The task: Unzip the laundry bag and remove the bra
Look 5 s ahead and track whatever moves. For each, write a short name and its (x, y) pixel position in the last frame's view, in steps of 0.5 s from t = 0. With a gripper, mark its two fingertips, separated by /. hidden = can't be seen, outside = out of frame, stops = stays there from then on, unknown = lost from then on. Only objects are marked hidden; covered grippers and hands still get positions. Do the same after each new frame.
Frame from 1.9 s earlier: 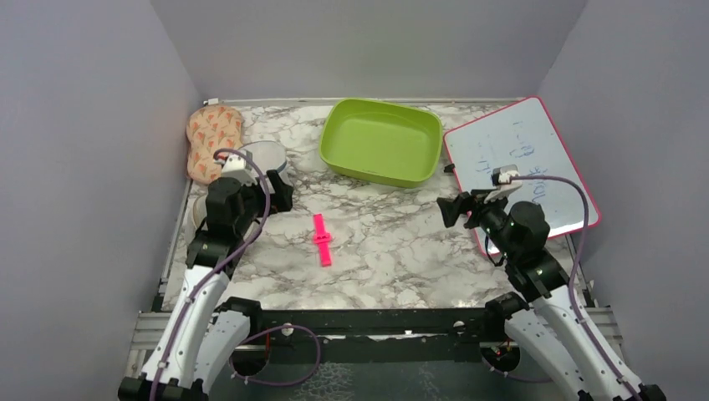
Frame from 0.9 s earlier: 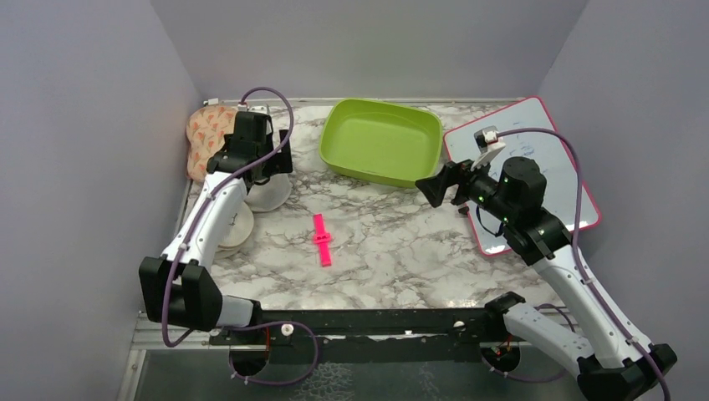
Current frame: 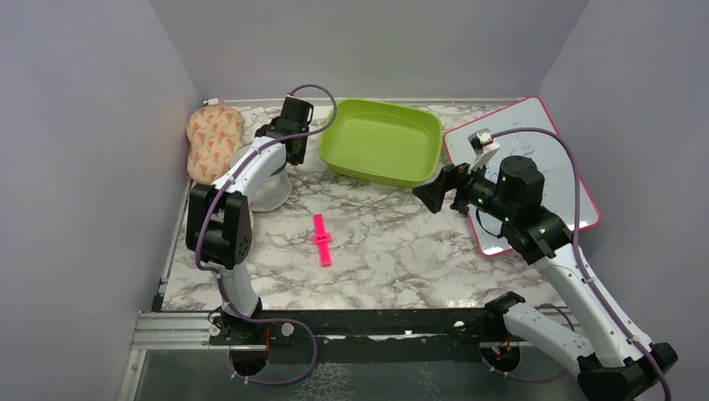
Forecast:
white mesh laundry bag: (265, 176) (265, 176) (312, 198) (350, 215) (363, 221) stops
robot's left gripper: (276, 154)/(290, 157) (281, 154)/(283, 155) (310, 148)/(313, 149) (360, 193)/(362, 195) (370, 202)/(372, 204) (373, 212)/(374, 213) (372, 212)/(374, 214) (372, 213)/(373, 215) (372, 213)/(373, 215) (371, 213)/(373, 215) (367, 215)/(374, 223)
robot's right gripper: (414, 189)/(441, 178) (415, 192)/(441, 181) (410, 193)/(436, 183) (394, 207)/(408, 197) (387, 214)/(392, 203) (385, 209)/(387, 202) (385, 217)/(388, 208) (383, 214)/(384, 209) stops

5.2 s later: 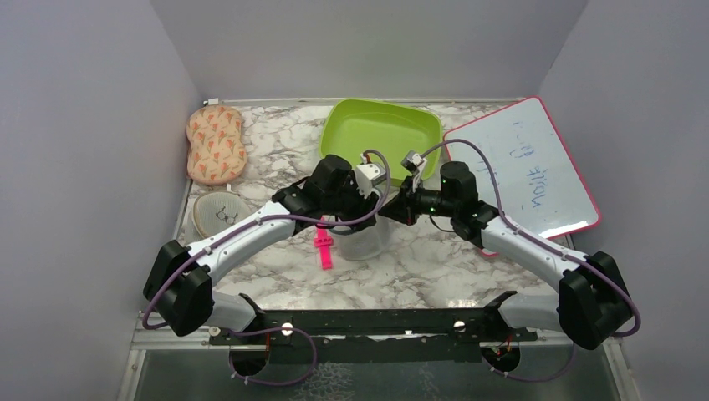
robot's left gripper: (369, 213)/(375, 221) (372, 214)/(374, 217) (371, 218)/(372, 220) (366, 208)/(383, 226) (369, 218)/(389, 231) (373, 222)/(376, 225) (378, 214)/(379, 216) (375, 218)/(376, 221) (360, 216)/(373, 233) (372, 207)/(395, 222) (380, 216)/(385, 220)
robot's right gripper: (378, 212)/(379, 211) (382, 209)/(382, 208) (393, 197)/(394, 197) (387, 208)/(387, 207) (386, 220)/(387, 219) (387, 223)/(388, 222) (390, 198)/(391, 198) (388, 191)/(389, 190) (392, 193)/(393, 192) (395, 214)/(396, 214) (396, 217)/(397, 217)

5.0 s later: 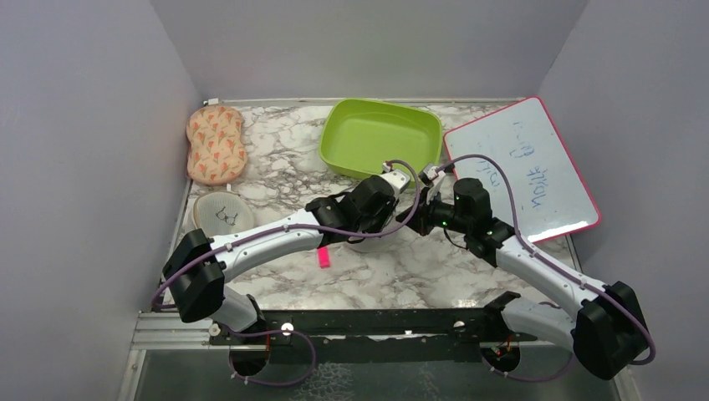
robot's left gripper: (380, 216)/(385, 219) (377, 213)/(379, 215) (374, 216)/(375, 218) (362, 208)/(384, 225) (372, 208)/(400, 225) (378, 222)/(385, 226) (375, 224)/(378, 225) stops
robot's right gripper: (396, 217)/(397, 217) (391, 204)/(392, 203) (385, 187)/(386, 186) (391, 197)/(392, 196) (396, 214)/(397, 213) (396, 215)/(396, 214) (390, 222)/(395, 217) (391, 228)/(391, 221) (384, 231)/(383, 225) stops

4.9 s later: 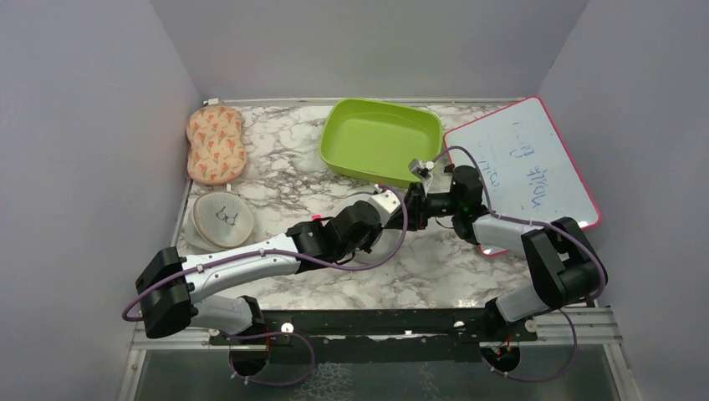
robot's left gripper: (375, 225)/(378, 227) (376, 225)/(378, 227) (374, 223)/(376, 225) (369, 226)/(371, 229) (365, 226)/(370, 233) (363, 214)/(378, 229) (367, 216)/(385, 236) (372, 221)/(374, 223) stops
robot's right gripper: (384, 225)/(383, 223) (382, 223)/(382, 223) (386, 225)/(387, 224) (390, 218)/(390, 217) (388, 211)/(388, 211) (389, 225)/(389, 225) (389, 226)/(389, 226) (392, 225)/(396, 223) (389, 233)/(396, 216) (383, 217)/(392, 202) (381, 217)/(388, 204)

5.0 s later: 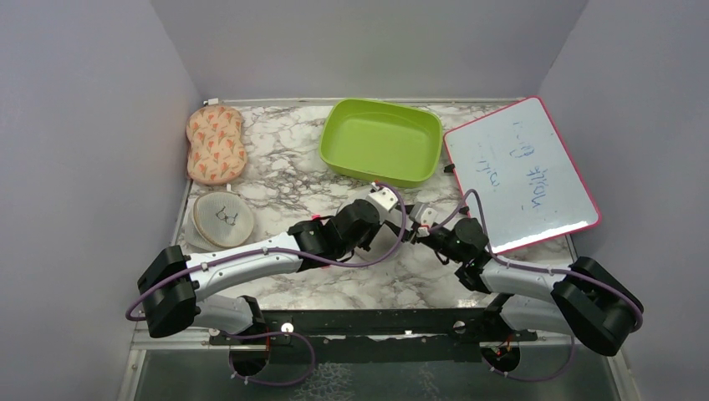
white mesh laundry bag: (368, 224) (368, 224) (368, 224) (368, 224) (368, 224) (368, 224) (368, 224) (368, 224) (371, 229) (367, 237) (367, 238)
robot's left gripper: (373, 224)/(375, 226) (373, 224)/(375, 226) (373, 224)/(375, 226) (373, 224)/(375, 226) (372, 224)/(375, 226) (372, 224)/(374, 226) (372, 224)/(374, 226) (371, 224)/(373, 226) (363, 224)/(364, 226) (358, 229)/(364, 240) (374, 215)/(387, 226)

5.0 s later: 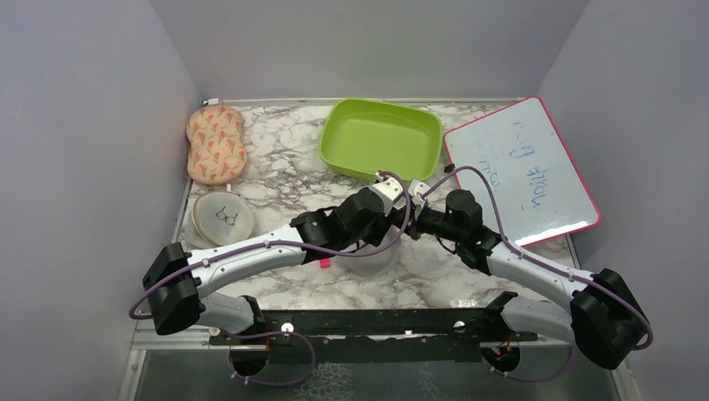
white mesh laundry bag: (367, 238) (367, 238) (369, 237) (375, 240) (373, 242) (374, 242) (384, 249) stops
robot's left gripper: (375, 216)/(386, 225) (377, 220)/(379, 222) (379, 219)/(380, 222) (383, 216)/(384, 219) (385, 214)/(386, 217) (382, 212)/(384, 214) (378, 207)/(387, 212) (362, 226)/(382, 251) (369, 245)/(367, 283) (366, 243)/(367, 259) (375, 228)/(377, 231)
robot's right gripper: (385, 218)/(385, 217) (386, 217)/(386, 216) (388, 207)/(388, 206) (384, 205)/(385, 203) (371, 209)/(372, 207) (377, 219)/(393, 195) (397, 211)/(424, 199) (399, 212)/(425, 200) (402, 211)/(429, 199) stops

